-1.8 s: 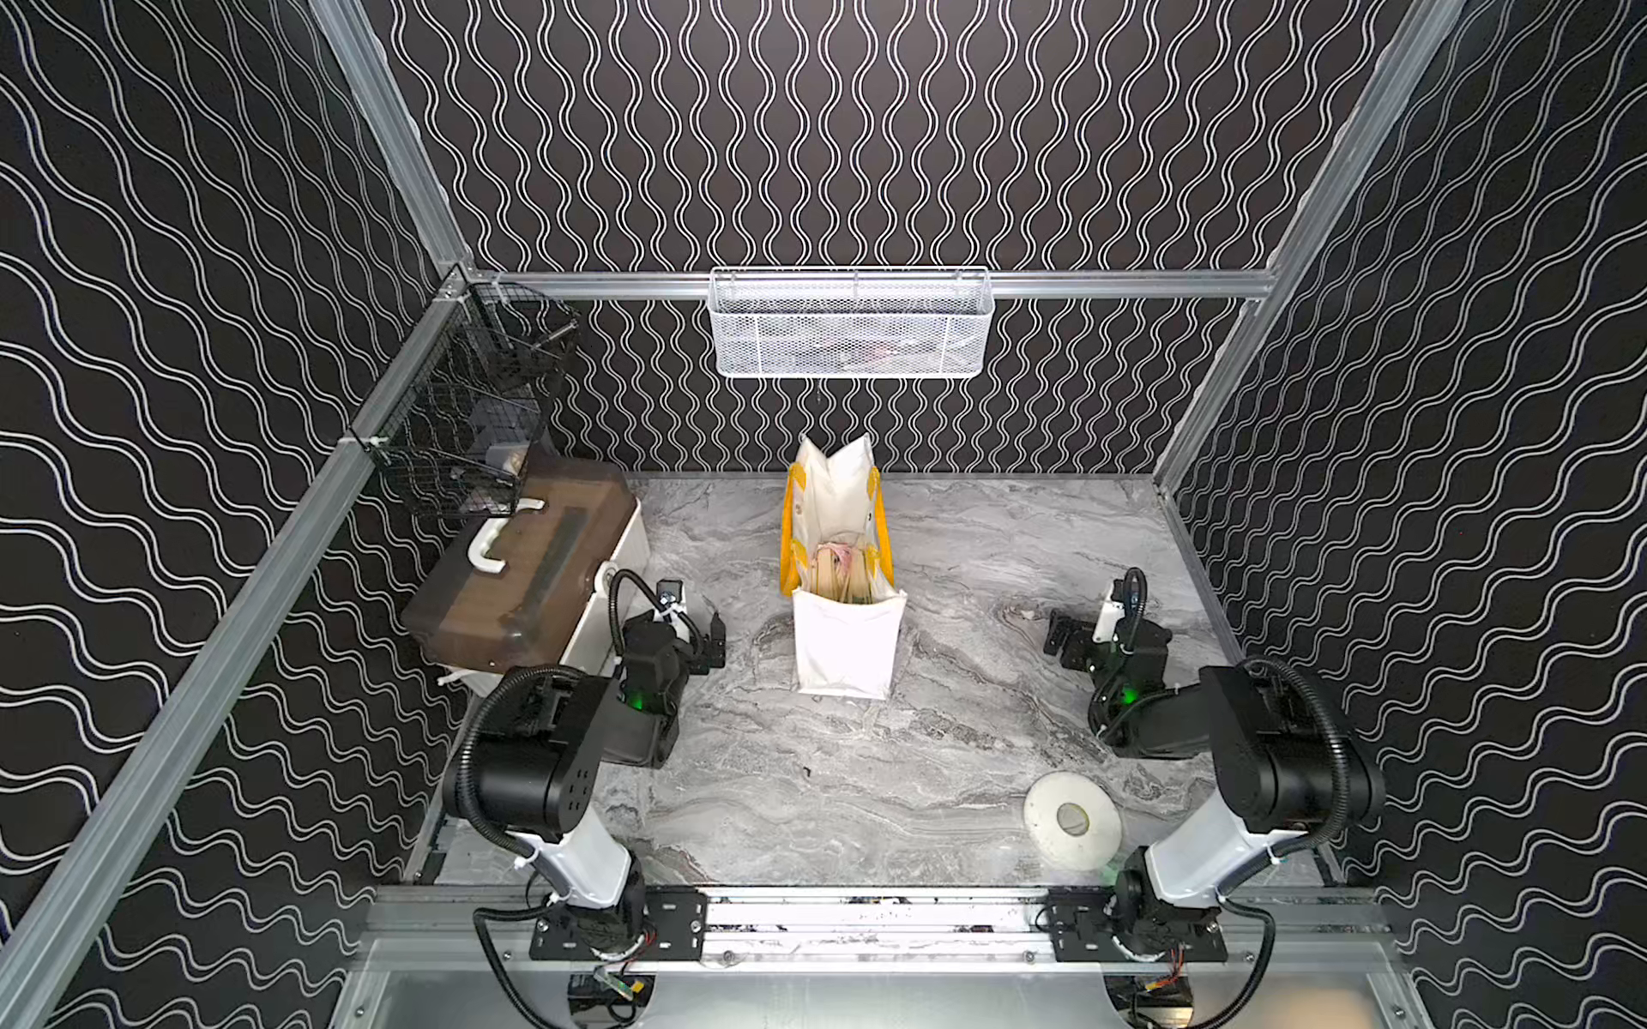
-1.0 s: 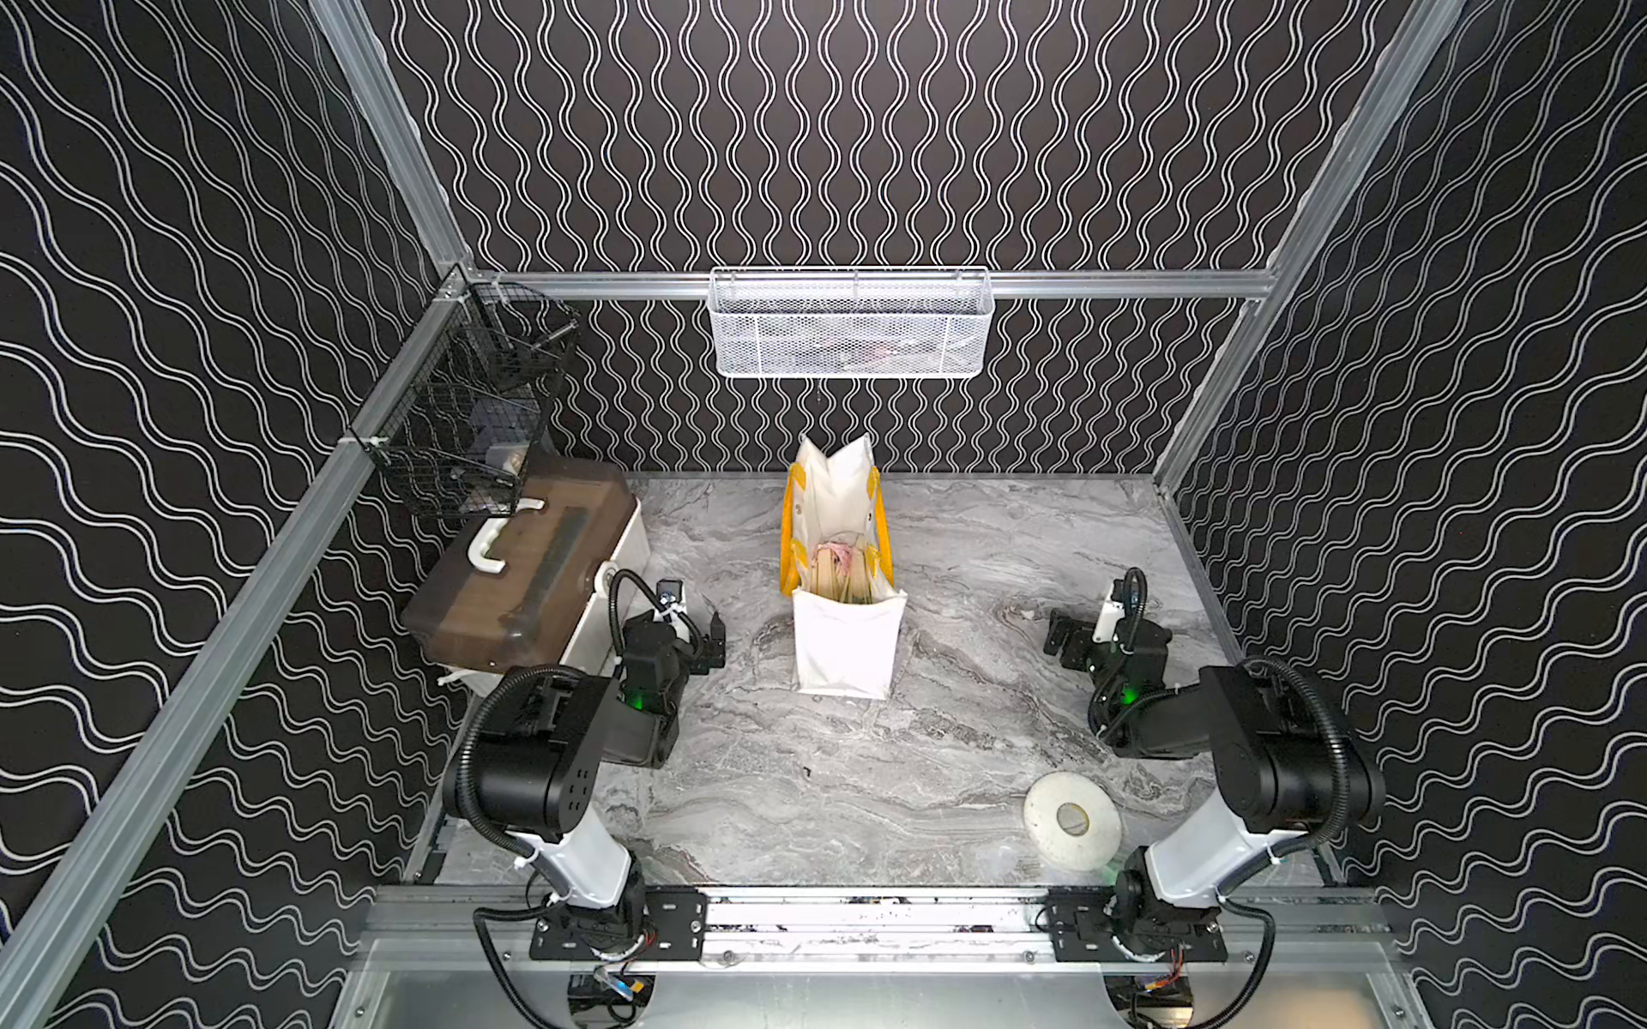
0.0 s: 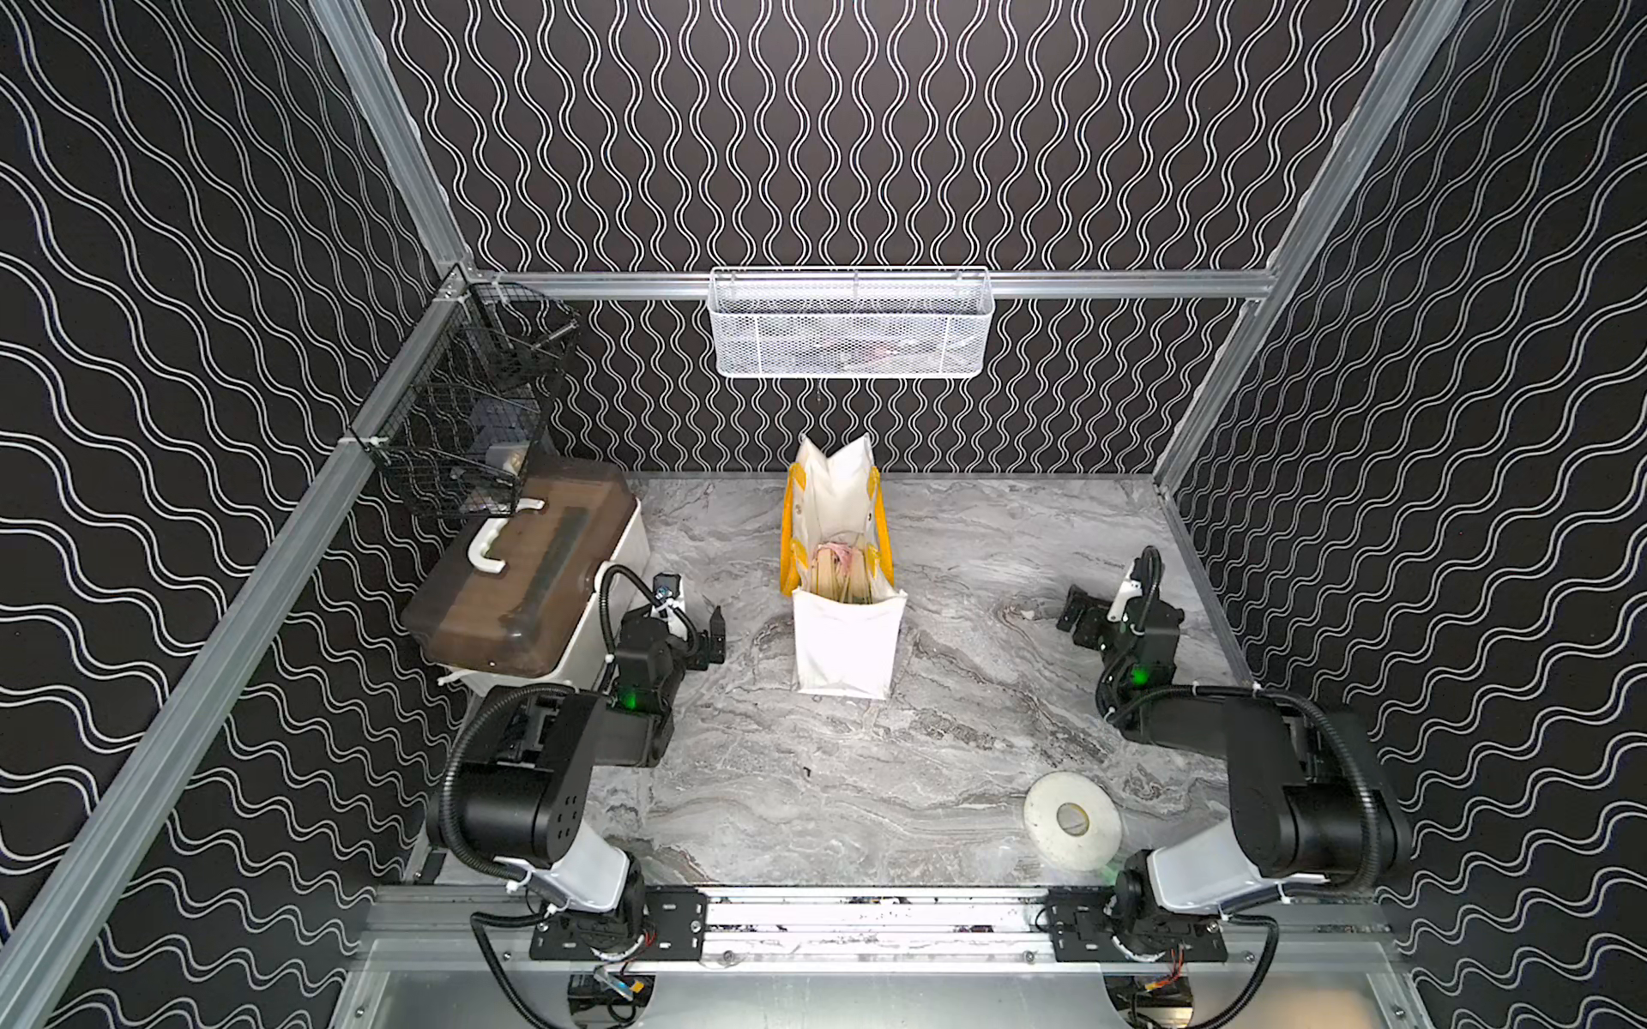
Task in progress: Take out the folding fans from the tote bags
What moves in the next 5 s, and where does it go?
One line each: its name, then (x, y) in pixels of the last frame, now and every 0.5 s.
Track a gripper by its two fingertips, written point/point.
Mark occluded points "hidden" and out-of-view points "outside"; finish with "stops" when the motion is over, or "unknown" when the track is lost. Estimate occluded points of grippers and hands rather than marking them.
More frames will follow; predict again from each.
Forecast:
white tote bag with yellow handles: (841, 571) (841, 571) (844, 571) (846, 569) (844, 566) (845, 564) (851, 567) (867, 607) (871, 646) (882, 675) (890, 691)
green folding fan: (862, 587) (862, 587) (863, 587) (864, 583) (862, 579) (864, 577) (860, 577) (857, 624) (881, 649) hidden hidden
green folding fan: (852, 587) (852, 587) (854, 587) (855, 583) (852, 579) (854, 577) (850, 574) (850, 616) (871, 643) hidden hidden
robot's left gripper: (657, 605)/(719, 611) (651, 542)/(717, 540) (780, 522)/(837, 516) (798, 530)/(825, 529) (775, 502)/(816, 505) (798, 507)/(812, 509) (818, 478)/(821, 478) (871, 531)/(874, 533) (888, 558)/(891, 560) (903, 611)/(906, 613) (909, 605)/(912, 607)
robot's right gripper: (1074, 589)/(1135, 606) (1092, 550)/(1151, 579) (1037, 535)/(1099, 559) (1012, 539)/(1078, 554) (1008, 538)/(1074, 551) (1004, 538)/(1070, 550) (991, 520)/(1050, 531) (933, 548)/(962, 552) (903, 641)/(931, 641) (913, 668)/(942, 670) (907, 667)/(933, 669)

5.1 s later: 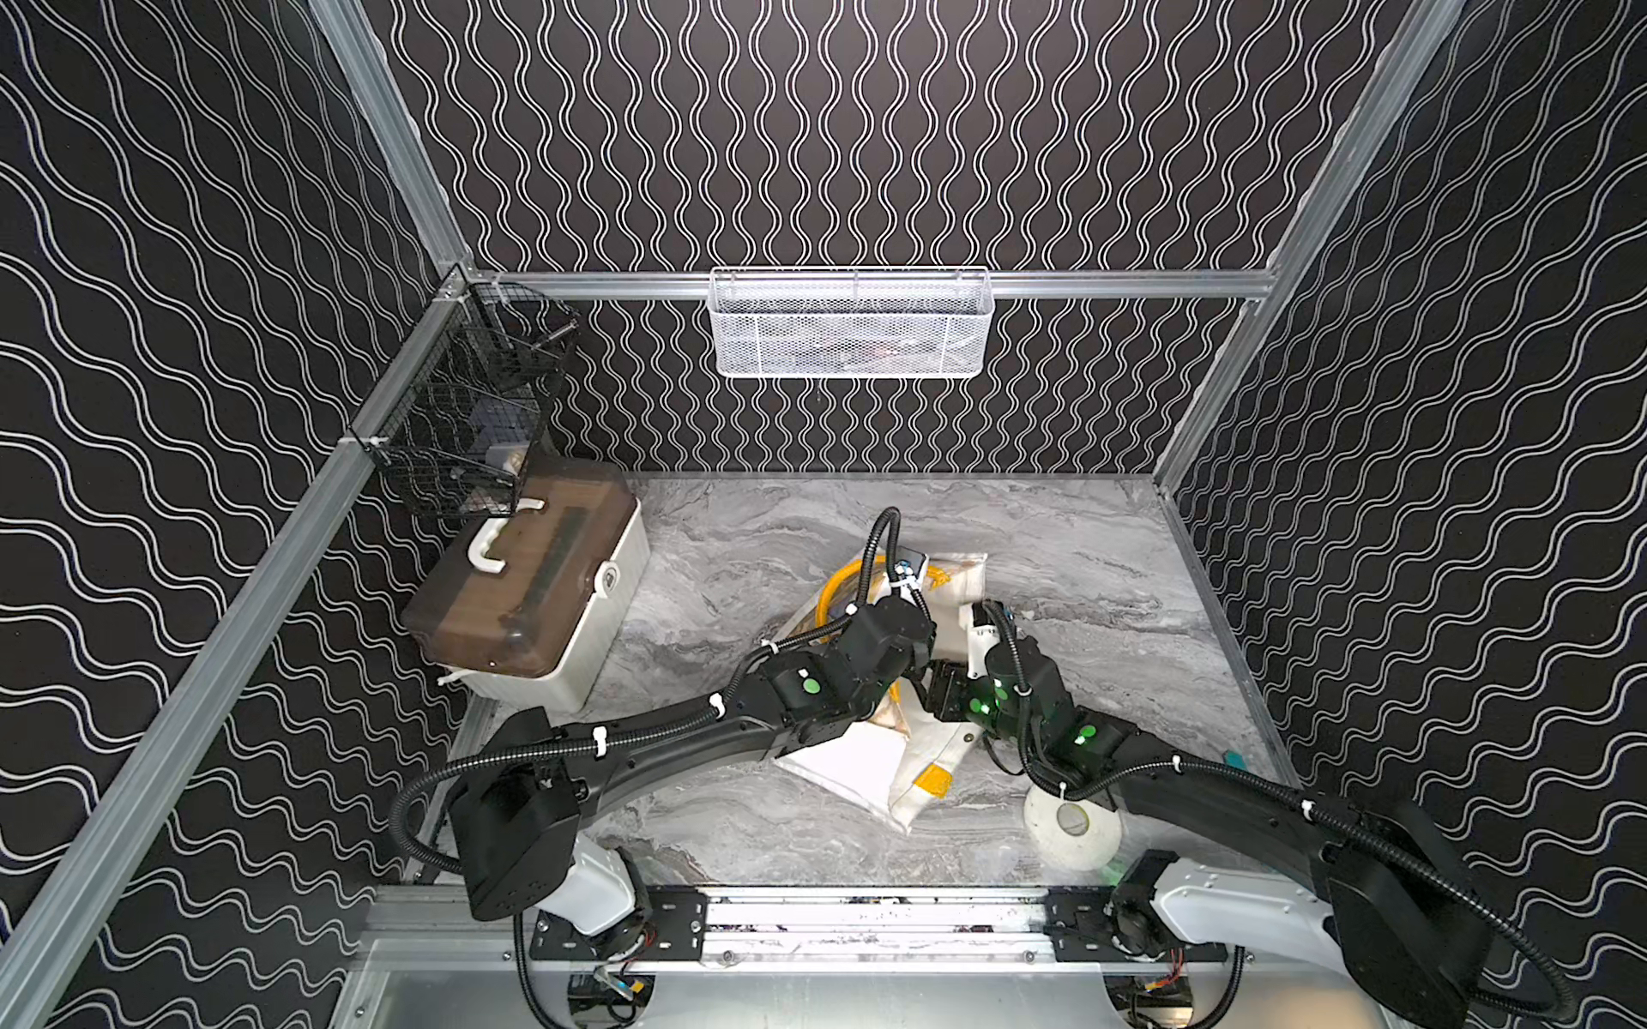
white tote bag with yellow handles: (890, 692) (893, 694) (889, 686) (888, 684) (882, 684) (871, 677) (860, 669) (855, 659) stops
green folding fan: hidden hidden hidden hidden hidden hidden hidden (924, 630) (998, 584) (1023, 596) (1014, 616)
robot's left gripper: (910, 605)/(914, 606) (911, 601)/(915, 602) (899, 594)/(903, 595) (903, 596)/(907, 597) (903, 599)/(907, 600) (888, 589)/(891, 590) (865, 584)/(869, 585) (840, 577)/(844, 578) (819, 581)/(823, 582) stops
robot's right gripper: (907, 668)/(933, 669) (872, 673)/(891, 676) (877, 684)/(891, 688) (865, 683)/(881, 692) (846, 664)/(858, 674) (850, 664)/(853, 667) (866, 651)/(868, 653) (916, 620)/(919, 620) (1009, 555)/(1012, 557) (1025, 584)/(1027, 586) (1009, 605)/(1011, 608)

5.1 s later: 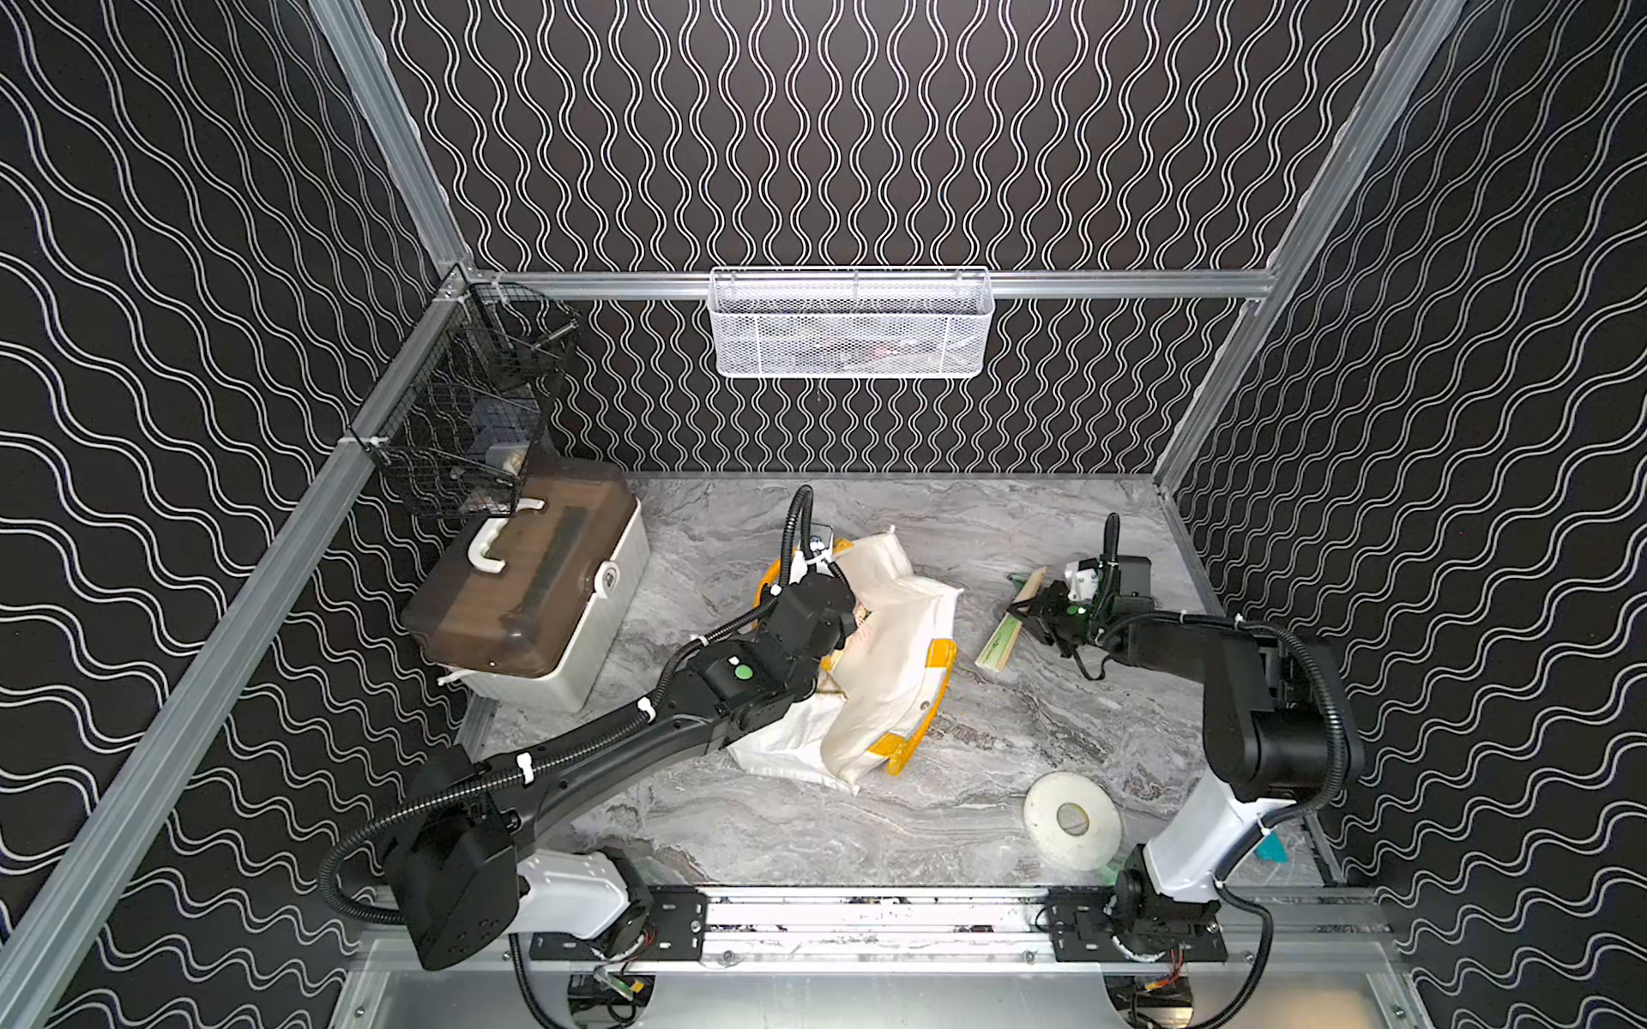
robot's left gripper: (814, 575)/(817, 575) (813, 574)/(817, 574) (813, 575)/(817, 576) (816, 573)/(819, 574) (819, 569)/(823, 570) (821, 578)/(825, 578) (854, 581)/(858, 581) stops
robot's right gripper: (1010, 610)/(1012, 613) (1014, 626)/(1024, 640) (1028, 606)/(1044, 623) (953, 592)/(971, 599) (857, 675)/(876, 675) (859, 685)/(880, 686) (858, 655)/(883, 658) (848, 653)/(871, 656) (829, 669)/(844, 673) stops

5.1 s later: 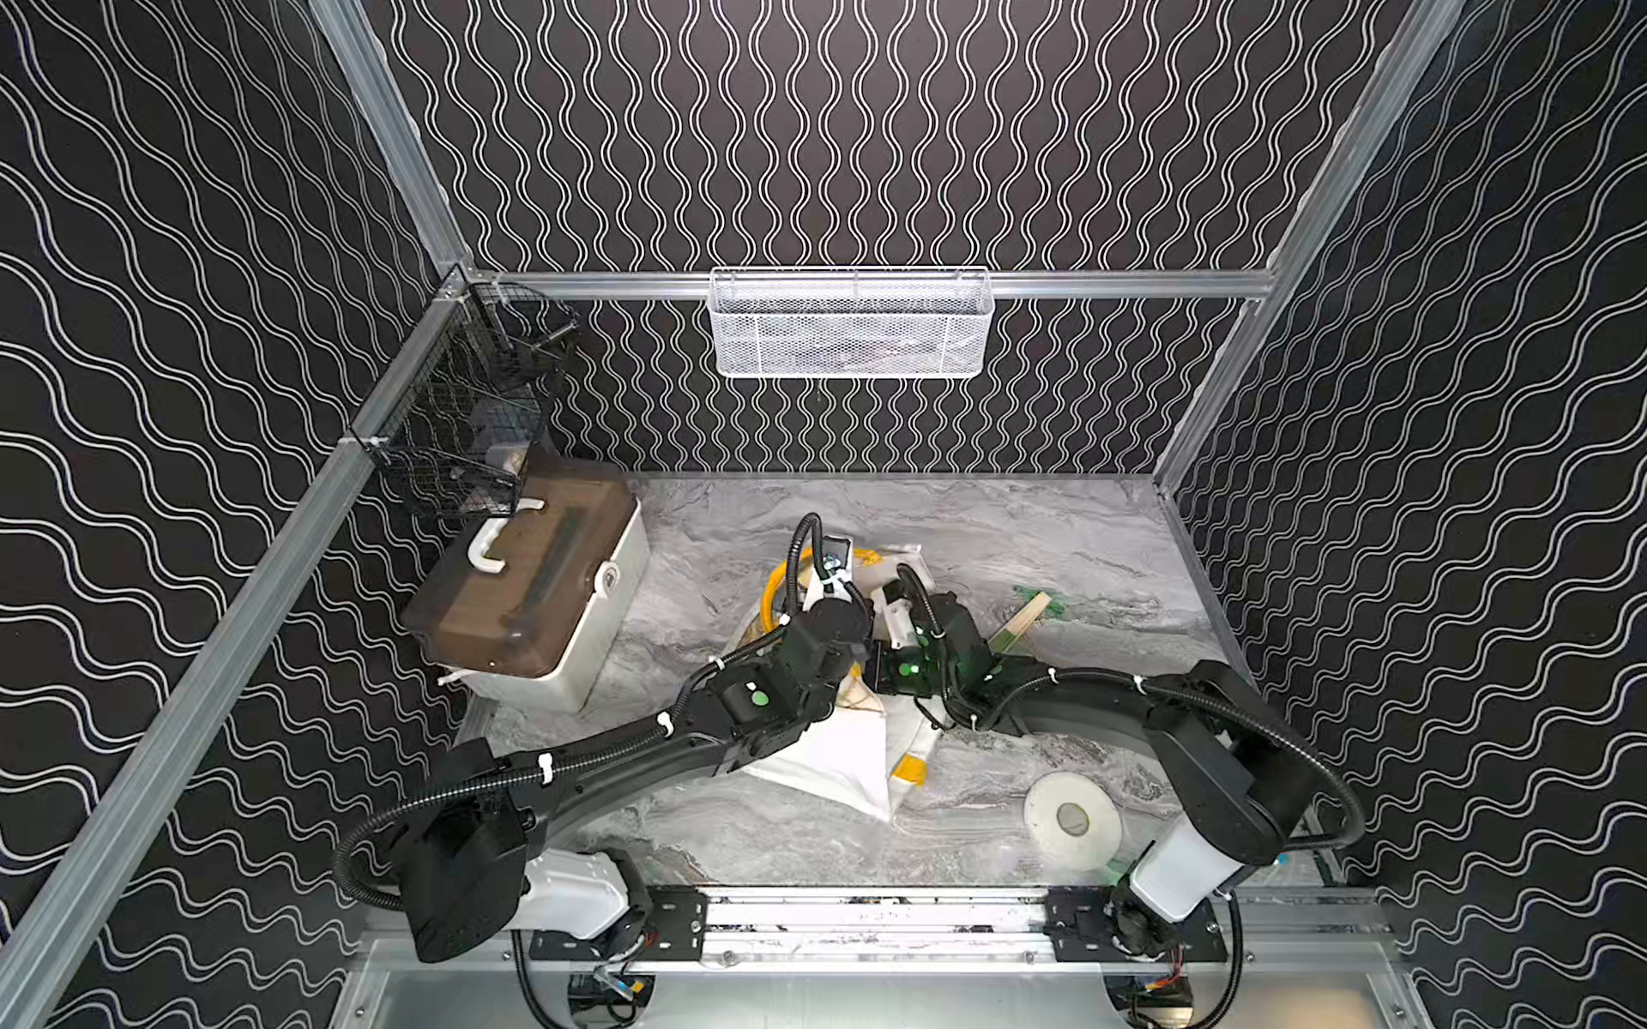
white tote bag with yellow handles: (847, 684) (831, 669) (829, 641) (826, 641) (823, 643) stops
green folding fan: hidden (870, 615) (898, 594) (898, 607) (970, 564) (1006, 550) (978, 577) (968, 593) stops
green folding fan: hidden hidden (823, 625) (793, 625) stops
robot's left gripper: (841, 577)/(844, 577) (815, 560)/(819, 561) (812, 529)/(815, 530) stops
robot's right gripper: (838, 665)/(841, 666) (865, 641)/(867, 640) (894, 622)/(896, 622) (894, 636)/(897, 635) (972, 568)/(975, 568) (995, 574)/(998, 576) (965, 592)/(968, 595) (959, 604)/(963, 610) (969, 599)/(983, 614) (973, 567)/(992, 580) (866, 624)/(884, 625)

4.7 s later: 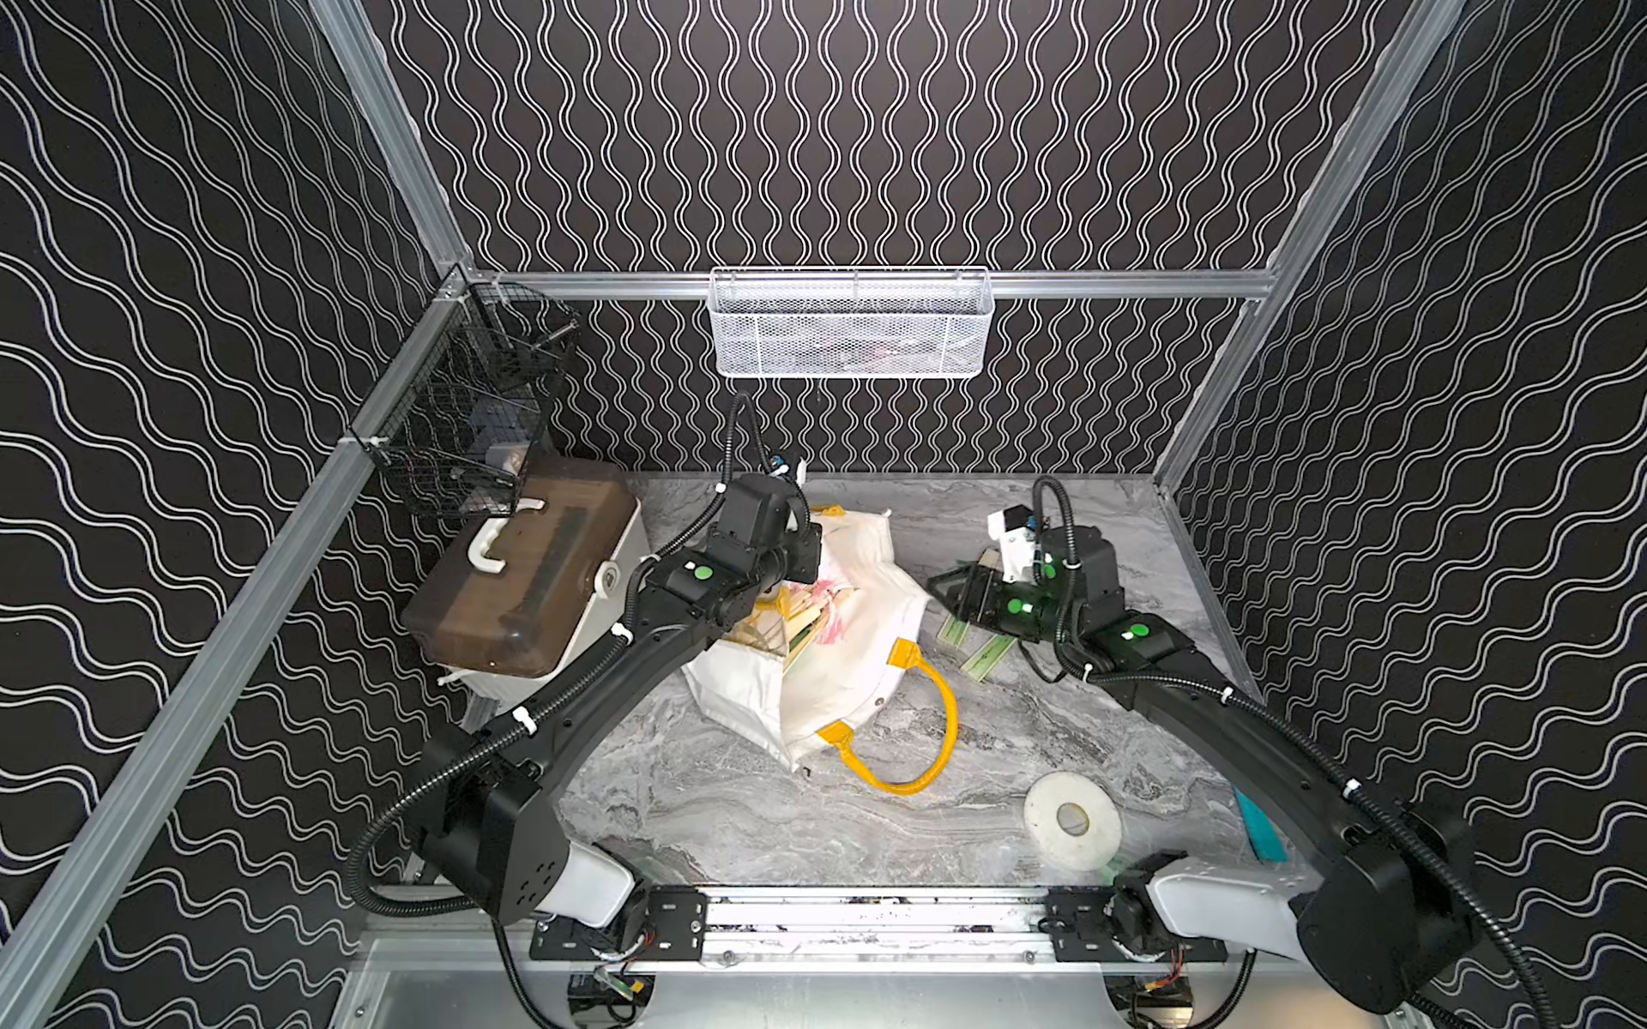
green folding fan: (787, 630) (787, 632) (787, 633) (787, 633) (790, 635) (790, 635) (796, 633) (812, 629) (828, 609) (887, 572) (1028, 533)
robot's right gripper: (927, 585)/(947, 592) (844, 640)/(860, 639) (812, 658)/(830, 659) (792, 650)/(818, 654) (786, 651)/(807, 656) (781, 649)/(798, 654) (792, 650)/(799, 651) (812, 646)/(815, 647) (828, 635)/(831, 635) (873, 610)/(876, 609) (1020, 546)/(1024, 547)

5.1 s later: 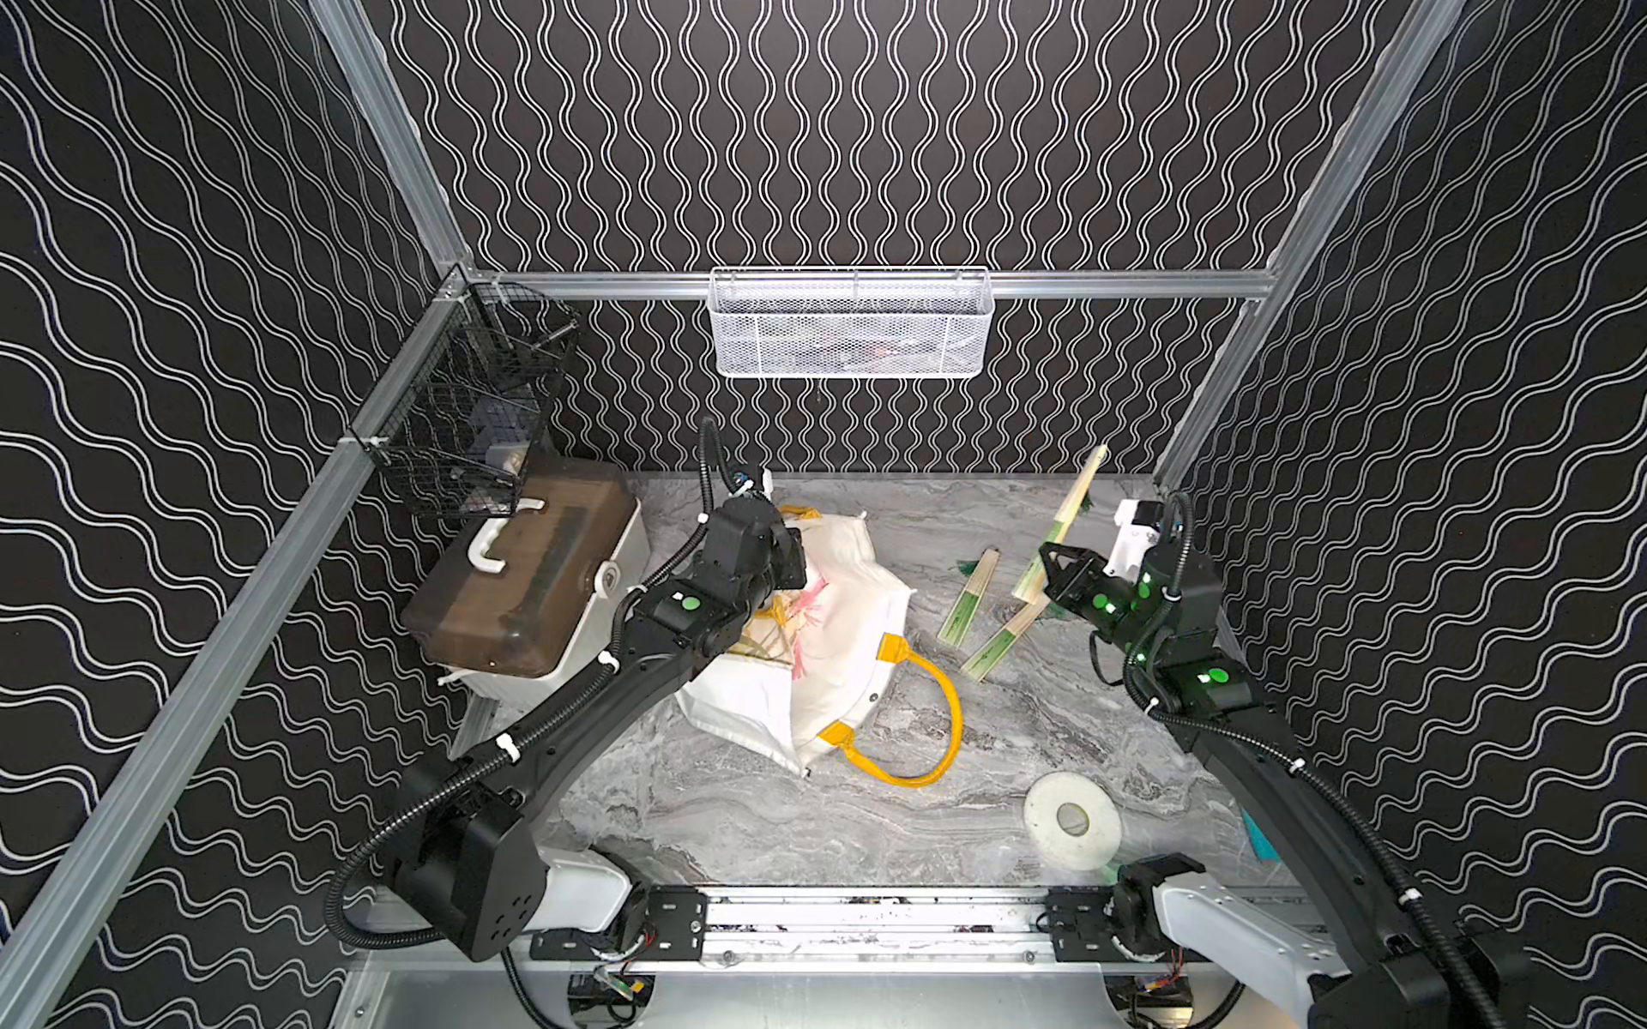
green folding fan: (1060, 525) (1101, 589) (1082, 625) (1053, 641) (1035, 631) stops
robot's right gripper: (1045, 548)/(1048, 550) (1101, 603)/(1103, 607) (1066, 637)/(1067, 641) (1033, 653)/(1034, 657) (1015, 634)/(1017, 638) (1026, 634)/(1034, 648) (1040, 630)/(1060, 653) (1024, 627)/(1052, 645) (1024, 629)/(1054, 643) (1018, 636)/(1045, 648) (1013, 622)/(1061, 639)

